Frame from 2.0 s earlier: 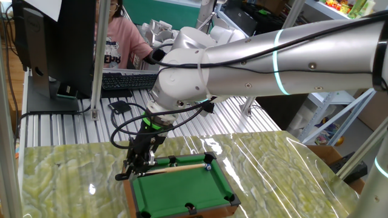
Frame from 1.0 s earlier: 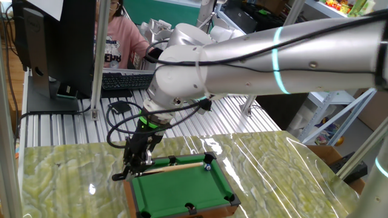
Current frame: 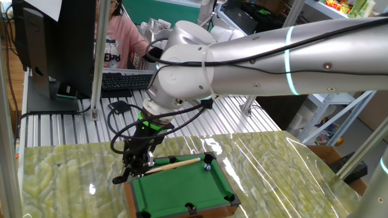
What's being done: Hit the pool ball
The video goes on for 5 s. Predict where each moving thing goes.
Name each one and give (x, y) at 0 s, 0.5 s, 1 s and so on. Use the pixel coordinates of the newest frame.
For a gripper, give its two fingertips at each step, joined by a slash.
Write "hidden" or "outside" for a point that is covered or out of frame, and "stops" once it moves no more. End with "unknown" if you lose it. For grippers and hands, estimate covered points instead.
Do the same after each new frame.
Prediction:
wooden cue stick with black handle: (156, 170) (152, 167) (152, 167) (150, 166) (155, 168) (156, 170) (156, 170) (150, 163) (143, 154) stops
gripper: (125, 178)/(127, 182) (124, 178)/(127, 182) (124, 179)/(127, 182) (124, 179)/(127, 182) (124, 180)/(127, 183) (124, 179)/(127, 183) (124, 179)/(127, 182) (123, 178)/(126, 181) (109, 158)/(112, 162) (108, 154)/(111, 157) (109, 157)/(112, 160)

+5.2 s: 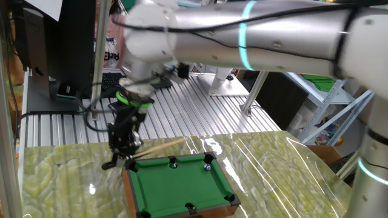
wooden cue stick with black handle: (143, 154) (148, 161) (156, 167) (158, 169) (158, 170) (158, 169) (158, 168) (158, 169) (156, 168) (156, 168) (158, 171)
gripper: (116, 166)/(119, 169) (124, 176)/(127, 180) (128, 179)/(131, 183) (128, 180)/(132, 184) (129, 180)/(132, 184) (128, 180)/(132, 184) (128, 180)/(132, 184) (129, 180)/(132, 184) (128, 180)/(132, 184) (128, 180)/(132, 184) (131, 184)/(135, 187)

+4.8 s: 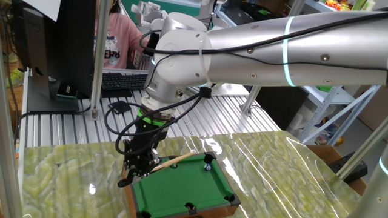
wooden cue stick with black handle: (156, 168) (161, 176) (164, 182) (168, 189) (171, 192) (172, 191) (172, 191) (172, 191) (172, 191) (172, 190) (174, 188)
gripper: (129, 180)/(133, 184) (132, 188)/(136, 191) (137, 199)/(140, 202) (142, 210)/(146, 213) (142, 209)/(146, 212) (146, 207)/(150, 211) (146, 205)/(150, 209) (147, 206)/(151, 210) (147, 205)/(151, 209) (148, 205)/(152, 208) (151, 203)/(155, 206)

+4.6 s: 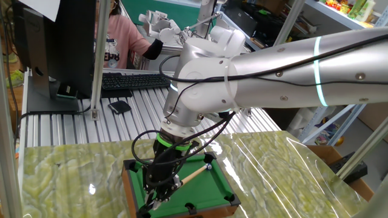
wooden cue stick with black handle: (172, 190) (174, 187) (176, 185) (176, 187) (176, 188) (177, 191) (177, 191) (182, 192) (185, 194) (182, 194) (181, 192)
gripper: (148, 205)/(152, 208) (151, 202)/(155, 205) (153, 201)/(157, 204) (153, 201)/(157, 204) (152, 205)/(156, 208) (155, 212)/(159, 215) (155, 211)/(160, 213) (160, 208)/(164, 211) stops

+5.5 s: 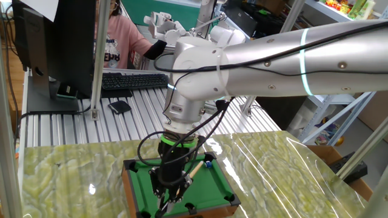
wooden cue stick with black handle: (179, 190) (180, 191) (181, 192) (182, 192) (182, 190) (182, 187) (181, 182) (176, 177) (172, 175) (171, 177) (169, 179)
gripper: (160, 209)/(165, 211) (161, 209)/(166, 212) (161, 209)/(165, 211) (161, 210)/(166, 212) (163, 205)/(168, 207) (163, 205)/(168, 207) (160, 196)/(165, 198) (160, 195)/(165, 196) (160, 195)/(165, 196) (159, 199)/(165, 200) (161, 205)/(167, 206)

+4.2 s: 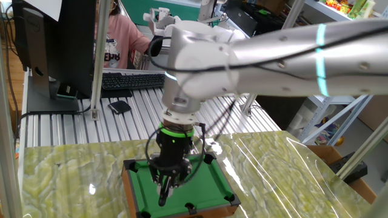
wooden cue stick with black handle: (172, 175) (170, 178) (169, 180) (167, 182) stops
gripper: (160, 195)/(165, 196) (159, 199)/(165, 200) (161, 205)/(167, 206) (159, 206)/(164, 207) (159, 206)/(165, 207) (159, 206)/(165, 207) (159, 206)/(165, 208) (166, 204)/(170, 205) (171, 195)/(171, 195) (183, 171)/(183, 171) (195, 159)/(195, 159)

